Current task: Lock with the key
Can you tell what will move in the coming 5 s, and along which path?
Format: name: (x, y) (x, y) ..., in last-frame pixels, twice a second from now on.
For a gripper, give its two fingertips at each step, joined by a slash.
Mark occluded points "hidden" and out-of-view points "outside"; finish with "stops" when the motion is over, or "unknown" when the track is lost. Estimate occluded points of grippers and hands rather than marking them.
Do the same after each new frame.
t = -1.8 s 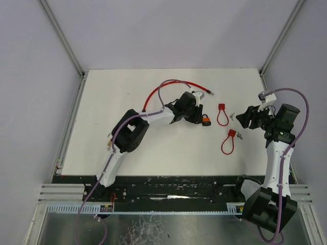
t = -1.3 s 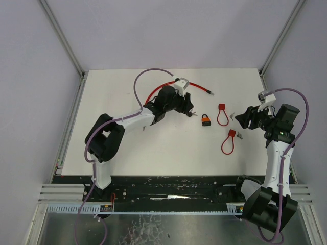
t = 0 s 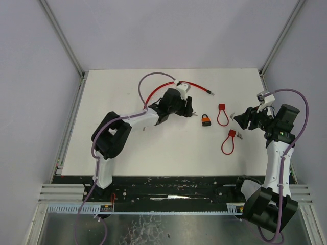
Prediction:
black-headed key bunch: (191, 113) hidden (191, 113) (191, 114) (190, 117) (188, 119) (188, 119) (188, 119) (188, 119) (187, 121) (188, 123)
robot's left gripper: (186, 107)/(193, 110) (187, 105)/(198, 111) (183, 104)/(189, 107) (186, 111)/(192, 112) (190, 112)/(190, 112) (186, 114)/(189, 115) (184, 115)/(191, 117) (183, 116)/(190, 118) (184, 117)/(189, 119) (186, 118)/(189, 119) (188, 117)/(190, 118)

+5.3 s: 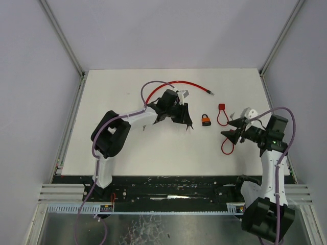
black-headed key bunch: (189, 125) (195, 129) (195, 133) (195, 134) (196, 134) (196, 135) (198, 134) (199, 131) (200, 132) stops
robot's left gripper: (190, 122)/(193, 123) (197, 126)/(199, 126) (198, 130)/(199, 130) (200, 132)/(201, 133) (200, 133)/(201, 134) (200, 134)/(201, 134) (196, 128)/(199, 129) (178, 114)/(182, 123) (194, 129)/(194, 142) (201, 134)/(201, 135) (203, 128)/(203, 137)
robot's right gripper: (221, 132)/(226, 123) (202, 143)/(201, 133) (200, 139)/(198, 132) (198, 139)/(197, 134) (198, 139)/(197, 137) (197, 139)/(197, 138) (198, 140)/(198, 140) (202, 125)/(202, 125) (202, 126)/(202, 126) stops

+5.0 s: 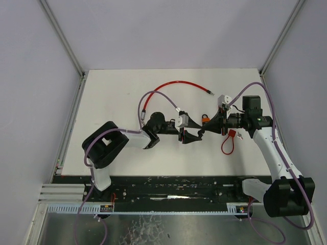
black-headed key bunch: (201, 134) (201, 134) (202, 134) (202, 135) (202, 136) (206, 135) (211, 142) stops
orange and black padlock: (206, 120) (206, 120) (206, 120) (206, 120) (206, 120) (206, 120) (206, 120) (206, 120) (207, 120) (207, 123) (206, 129)
robot's left gripper: (203, 128)/(203, 138) (199, 129)/(199, 129) (192, 122)/(194, 128) (198, 126)/(199, 135) (201, 129)/(201, 136) (188, 120)/(190, 126) (185, 116)/(187, 122) (179, 114)/(183, 121) (174, 115)/(179, 121) stops
robot's right gripper: (202, 128)/(202, 128) (202, 128)/(202, 128) (202, 128)/(202, 128) (202, 129)/(202, 129) (202, 129)/(202, 129) (205, 130)/(205, 130) (211, 135)/(211, 135) (206, 124)/(214, 118) (202, 120)/(213, 115) (204, 123)/(210, 120) (204, 135)/(210, 126)

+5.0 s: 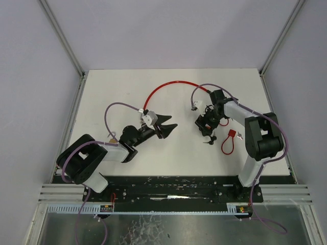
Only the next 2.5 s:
robot's left gripper: (173, 117)/(178, 123) (164, 106)/(173, 118) (154, 85)/(166, 90) (148, 90)/(160, 96) (145, 92)/(157, 101) (145, 96)/(155, 107)
robot's right gripper: (204, 135)/(210, 125) (221, 115)/(236, 101) (226, 108)/(245, 98) stops

